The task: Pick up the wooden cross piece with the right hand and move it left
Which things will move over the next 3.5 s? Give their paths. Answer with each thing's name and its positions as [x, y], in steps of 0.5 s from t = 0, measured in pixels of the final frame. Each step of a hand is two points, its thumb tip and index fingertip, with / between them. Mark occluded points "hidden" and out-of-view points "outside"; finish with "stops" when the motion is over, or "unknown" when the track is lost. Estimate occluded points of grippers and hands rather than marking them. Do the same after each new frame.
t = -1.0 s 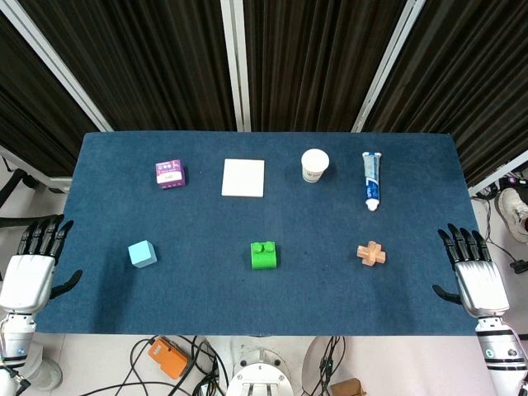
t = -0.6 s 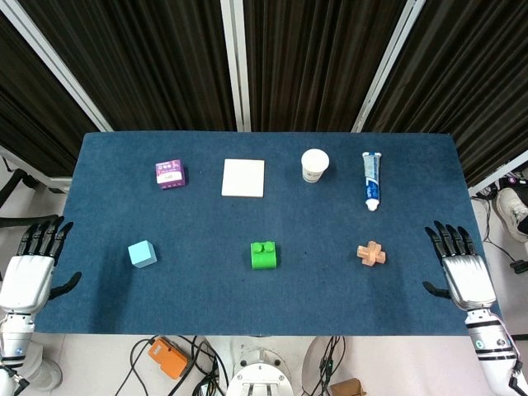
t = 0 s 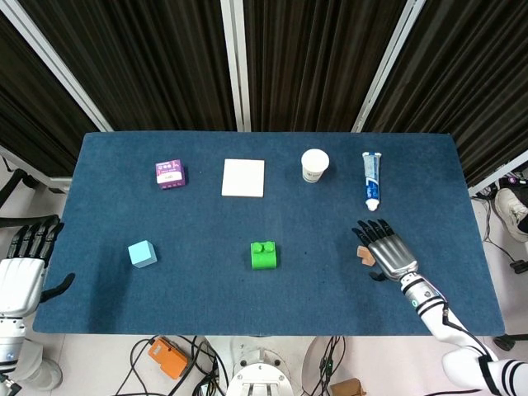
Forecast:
wooden cross piece: [371, 253] [372, 254] [333, 225] [277, 219] [262, 217] stops
left robot hand: [73, 275]/[63, 224] [71, 275]/[60, 224] [72, 275]/[62, 224] [68, 275]/[57, 224] [66, 275]/[53, 224] [64, 275]/[50, 224] [68, 275]/[54, 224] [73, 276]/[61, 224]
right robot hand: [370, 274]/[352, 229] [370, 265]/[363, 237] [328, 234]/[324, 209] [272, 227]/[265, 204] [257, 228]/[244, 200] [271, 232]/[251, 194] [343, 261]/[336, 215] [436, 300]/[449, 246]

